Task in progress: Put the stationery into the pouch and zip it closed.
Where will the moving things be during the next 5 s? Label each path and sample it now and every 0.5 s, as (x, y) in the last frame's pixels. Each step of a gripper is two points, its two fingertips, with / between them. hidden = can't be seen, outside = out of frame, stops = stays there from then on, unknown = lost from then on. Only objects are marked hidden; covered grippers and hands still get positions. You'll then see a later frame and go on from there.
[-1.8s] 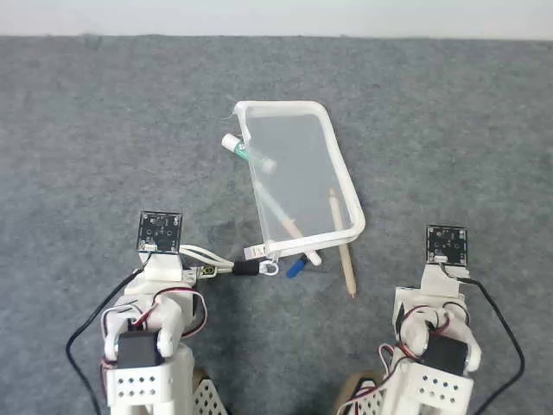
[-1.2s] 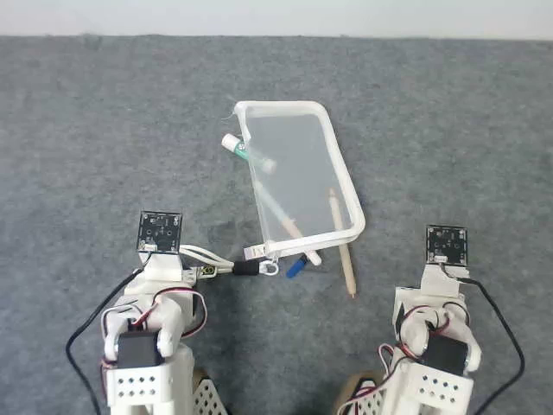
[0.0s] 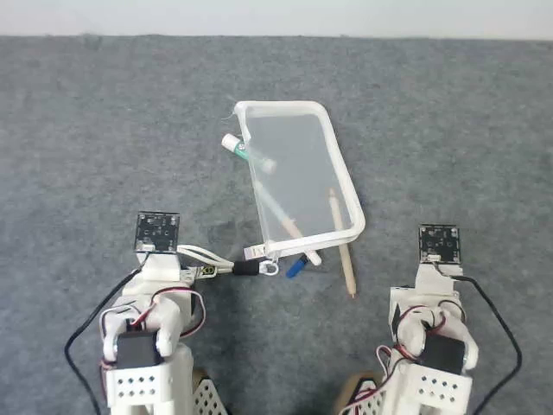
translucent white zipper pouch: (298, 177) (298, 177) (298, 177) (298, 177) (297, 172) (295, 167) (289, 145) (294, 143) stops
left gripper: (180, 273)/(188, 273) (174, 274)/(182, 274) (172, 274)/(180, 274) (172, 274)/(180, 274) (172, 274)/(180, 274) (172, 274)/(180, 274) (171, 273)/(179, 273) (169, 270)/(176, 269) (171, 265)/(178, 263) (171, 262)/(180, 261) (171, 261)/(180, 259)
right gripper: (404, 287)/(411, 288) (405, 265)/(413, 264) (410, 233)/(417, 234) (370, 239)/(381, 238) (338, 235)/(348, 232) (305, 231)/(315, 227) (298, 209)/(309, 207) (284, 218)/(297, 216) (261, 235)/(279, 230) (245, 232)/(269, 227) (246, 231)/(271, 222)

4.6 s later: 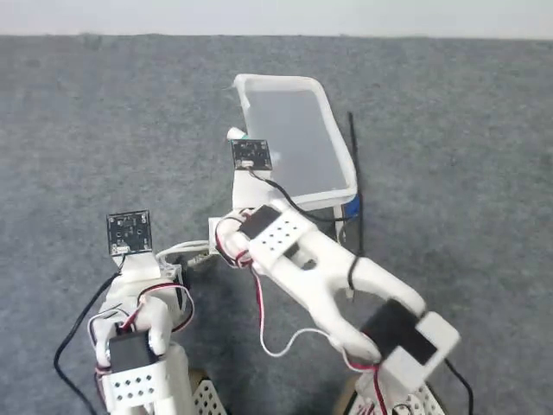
translucent white zipper pouch: (295, 143) (294, 142) (293, 142) (293, 142) (293, 142) (292, 140) (291, 140) (295, 146) (299, 151) stops
right gripper: (242, 230)/(268, 225) (248, 231)/(272, 221) (253, 232)/(276, 218) (248, 233)/(273, 218) (239, 236)/(262, 224) (242, 239)/(255, 230) (250, 242)/(261, 235) (272, 252)/(283, 246) (292, 262)/(302, 255) stops

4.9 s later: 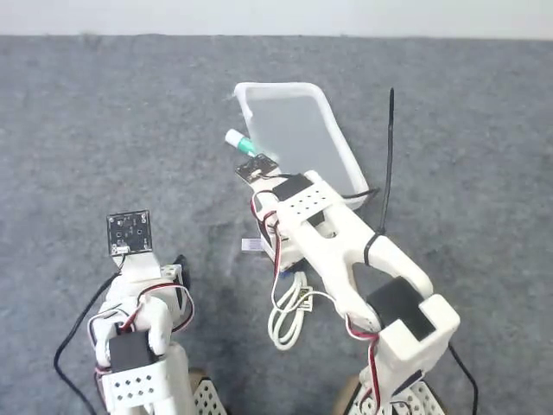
translucent white zipper pouch: (301, 152) (301, 156) (301, 158) (299, 161) (294, 170) (284, 171) (260, 172) (245, 170) (236, 171) (253, 177) (266, 191)
green and white glue stick: (251, 150) (249, 152) (247, 153) (247, 153) (247, 153) (247, 153) (246, 154) (243, 160) (240, 164) stops
left gripper: (172, 259)/(181, 256) (178, 244)/(186, 238) (185, 229)/(205, 226) (191, 218)/(267, 233) (195, 211)/(267, 225) (197, 207)/(251, 218) (186, 203)/(200, 206) (174, 203)/(184, 206) (167, 204)/(179, 206) (174, 210)/(212, 214) (181, 212)/(217, 220)
right gripper: (290, 262)/(301, 255) (289, 247)/(300, 240) (288, 232)/(298, 225) (283, 223)/(295, 217) (275, 233)/(286, 226) (269, 244)/(281, 237) (272, 240)/(283, 233) (287, 228)/(299, 220) (300, 221)/(311, 212) (298, 230)/(309, 222) (294, 246)/(305, 238)

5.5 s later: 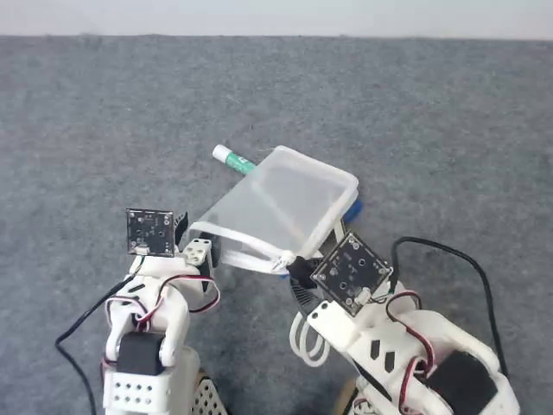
translucent white zipper pouch: (276, 211) (243, 203) (213, 195) (197, 192) (197, 192) (197, 192) (196, 194) (189, 196) (178, 196) stops
beige pen: (342, 246) (342, 246) (342, 247) (342, 248) (341, 249) (338, 252) (340, 258) (341, 263) (341, 263) (339, 259) (317, 229)
green and white glue stick: (240, 164) (236, 167) (233, 170) (232, 173) stops
left gripper: (187, 212)/(204, 225) (169, 215)/(182, 223) (152, 218)/(161, 221) (137, 216)/(147, 220) (137, 216)/(147, 220) (138, 217)/(147, 220) (138, 218)/(147, 221) (127, 209)/(138, 215) (110, 200)/(122, 207) (102, 193)/(113, 199) (105, 187)/(116, 190)
right gripper: (289, 267)/(300, 258) (310, 243)/(326, 235) (326, 223)/(347, 215) (322, 217)/(347, 209) (319, 216)/(342, 207) (318, 216)/(335, 209) (321, 221)/(332, 218) (324, 225)/(335, 221) (324, 225)/(335, 221) (325, 220)/(336, 217) (305, 194)/(320, 189)

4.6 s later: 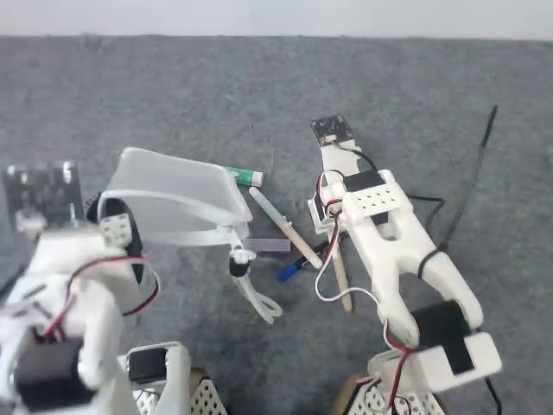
translucent white zipper pouch: (175, 199) (177, 195) (178, 191) (179, 188) stops
beige pen: (338, 259) (312, 222) (287, 185) (264, 152) (221, 131) (188, 131) (186, 144) (190, 159) (193, 176) hidden hidden
left gripper: (100, 192)/(111, 197) (106, 185)/(117, 189) (112, 178)/(122, 180) (117, 173)/(126, 174) stops
right gripper: (325, 219)/(336, 216) (300, 188)/(316, 182) (276, 158)/(295, 149) (251, 129)/(276, 117) (211, 108)/(237, 94) (172, 116)/(194, 104) (168, 132)/(186, 120) (173, 149)/(188, 136) (178, 159)/(194, 140) (180, 163)/(196, 144) (206, 164)/(226, 148)

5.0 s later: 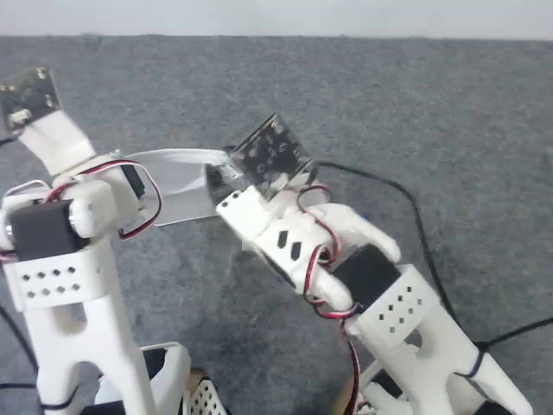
blue and black marker: (322, 247) (322, 247) (322, 247) (322, 247) (322, 247) (325, 246) (333, 246) (337, 249) (339, 249) (346, 257) (352, 261)
pastel gradient pen: hidden (286, 227) (286, 227) (286, 227) (286, 227) (288, 227) (296, 226) (300, 227) (296, 226) (293, 230) (292, 233)
right gripper: (206, 164)/(226, 148) (273, 160)/(295, 149) (307, 177)/(332, 171) (333, 200)/(361, 197) (343, 210)/(369, 213) (348, 212)/(370, 220) (350, 210)/(368, 221) (350, 211)/(367, 220) (352, 207)/(369, 215) (349, 207)/(365, 212) (350, 206)/(365, 207)

